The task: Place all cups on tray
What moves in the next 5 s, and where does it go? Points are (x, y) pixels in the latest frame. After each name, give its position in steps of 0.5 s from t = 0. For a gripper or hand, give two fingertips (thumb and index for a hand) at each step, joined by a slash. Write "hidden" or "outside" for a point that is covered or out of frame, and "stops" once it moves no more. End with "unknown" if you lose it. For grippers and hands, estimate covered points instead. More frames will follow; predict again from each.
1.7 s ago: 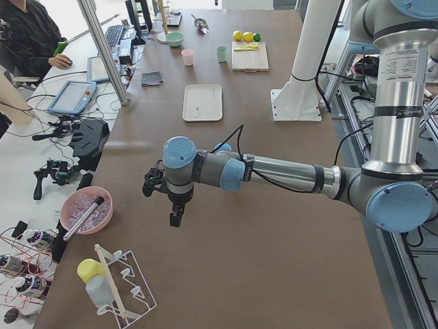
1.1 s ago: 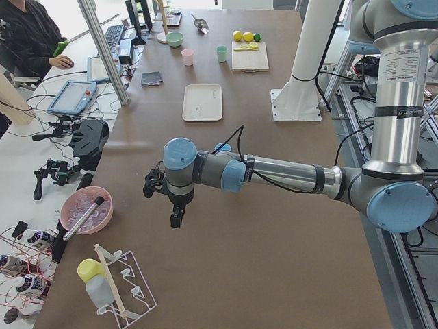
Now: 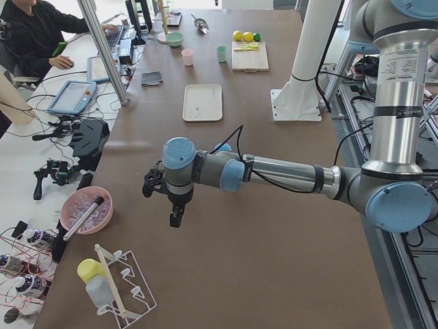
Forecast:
hand on the left: (68, 59)/(73, 63) (68, 59)/(74, 63) (68, 59)/(74, 63) (68, 59)/(74, 63) (68, 59)/(74, 63) (68, 59)/(74, 63) (68, 59)/(74, 63) (68, 59)/(74, 63) (66, 56)/(71, 60) (60, 51)/(64, 54) (57, 47)/(62, 49)
hand on the right: (112, 30)/(118, 28) (112, 30)/(118, 28) (112, 31)/(118, 29) (112, 31)/(118, 29) (110, 33)/(116, 31) (107, 36)/(112, 35) outside outside outside outside outside
robot's left gripper: (177, 224)/(184, 201) (177, 224)/(184, 201) (177, 224)/(184, 201) (177, 223)/(184, 201) (176, 222)/(183, 199) (173, 216)/(181, 193) (168, 204)/(178, 184) (161, 196)/(172, 177) (161, 189)/(167, 169) (161, 186)/(167, 166) (161, 185)/(167, 165)
robot's right gripper: (217, 7)/(216, 1) (217, 7)/(216, 1) (217, 6)/(216, 1) (217, 6)/(216, 0) (217, 6)/(216, 0) (213, 6)/(212, 1) (211, 8)/(208, 2) (208, 13)/(207, 8) (206, 26)/(205, 22) (210, 41)/(210, 36) (217, 47)/(216, 42)

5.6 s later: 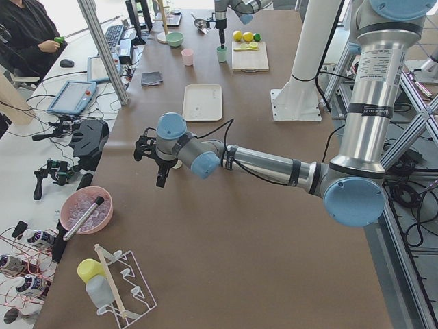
green cup: (222, 53) (221, 52) (221, 50) (218, 47) (211, 43) (209, 46) (207, 50) (208, 55) (209, 60) hidden hidden
blue cup: hidden hidden hidden (223, 154) (223, 154) (223, 154) (223, 154) (223, 148) (220, 135) (208, 113) (205, 105)
hand on the left: (55, 43)/(60, 45) (64, 45)/(69, 47) (72, 47)/(78, 49) (72, 49)/(78, 52) (65, 50)/(69, 53) (65, 53)/(70, 57) (66, 57)/(72, 61) (66, 57)/(71, 61) (65, 55)/(70, 58) outside outside
robot's left gripper: (161, 184)/(167, 164) (165, 182)/(171, 162) (171, 175)/(177, 156) (186, 166)/(191, 148) (208, 165)/(211, 147) (217, 163)/(221, 147) (220, 164)/(223, 151) (221, 158)/(221, 157) (220, 140)/(220, 140) (209, 118)/(209, 118) (204, 108)/(204, 108)
robot's right gripper: (222, 50)/(221, 44) (223, 52)/(222, 47) (222, 50)/(222, 50) (219, 43)/(219, 43) (211, 40)/(211, 40) (208, 41)/(208, 41) (207, 47)/(207, 47) (208, 51)/(208, 51) (209, 60)/(209, 60) (209, 75)/(209, 74) (210, 83)/(210, 83)

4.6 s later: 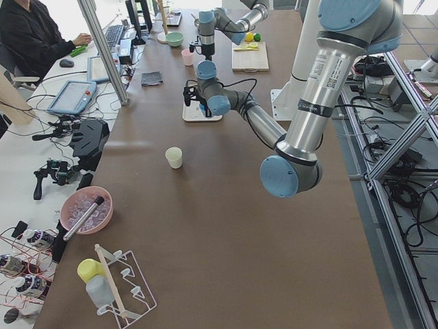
robot's left gripper: (208, 115)/(208, 115) (204, 108)/(204, 107) (209, 105)/(209, 105) (211, 106)/(211, 105) (209, 112)/(208, 110) (211, 113)/(210, 102) (209, 103)/(208, 89) (201, 100)/(201, 86) (191, 111)/(194, 97) (180, 122)/(186, 107) (171, 149)/(178, 134)
robot's right gripper: (209, 77)/(209, 77) (211, 84)/(211, 83) (206, 81)/(207, 78) (193, 63)/(196, 57) (185, 46)/(188, 40) (183, 38)/(185, 32) (186, 47)/(188, 40) (189, 53)/(190, 45) (190, 56)/(191, 51) (188, 52)/(188, 52) (183, 50)/(183, 49)

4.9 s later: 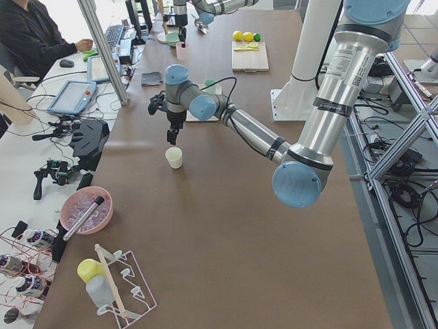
pink cup: (182, 51) (183, 57) (184, 64) (185, 71) (188, 77) (191, 83) hidden hidden hidden hidden hidden
pale yellow cup: (174, 158) (174, 158) (174, 158) (173, 154) (172, 136) (170, 118) (179, 113) (189, 109) (194, 106) stops
robot's left gripper: (174, 142)/(181, 128) (165, 160)/(171, 145) (165, 167)/(171, 152) (170, 168)/(174, 158) (169, 149)/(170, 149) (169, 124)/(169, 124) (176, 115)/(176, 115) (186, 110)/(186, 109) (194, 110)/(194, 108) (189, 109)/(190, 99) (169, 113)/(174, 100)
robot's right gripper: (184, 49)/(184, 49) (182, 55)/(182, 55) (183, 61)/(183, 61) (187, 69)/(187, 69) (188, 75)/(189, 74) (193, 82)/(193, 81) (193, 83)/(194, 81) (181, 72)/(184, 65) (175, 63)/(178, 56) (175, 54)/(178, 47) (184, 42)/(185, 35)

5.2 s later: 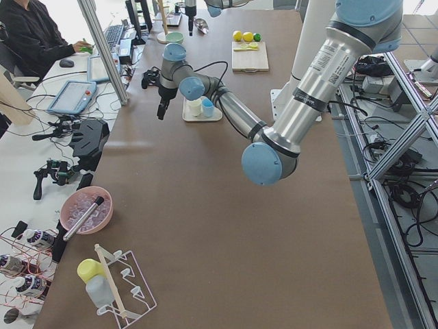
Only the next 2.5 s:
robot's left gripper: (161, 119)/(167, 106) (147, 148)/(156, 132) (155, 197)/(163, 177) (182, 234)/(188, 210) stops
robot's right gripper: (191, 37)/(191, 31) (207, 25)/(208, 19) (211, 14)/(211, 9) (212, 11)/(212, 5) stops

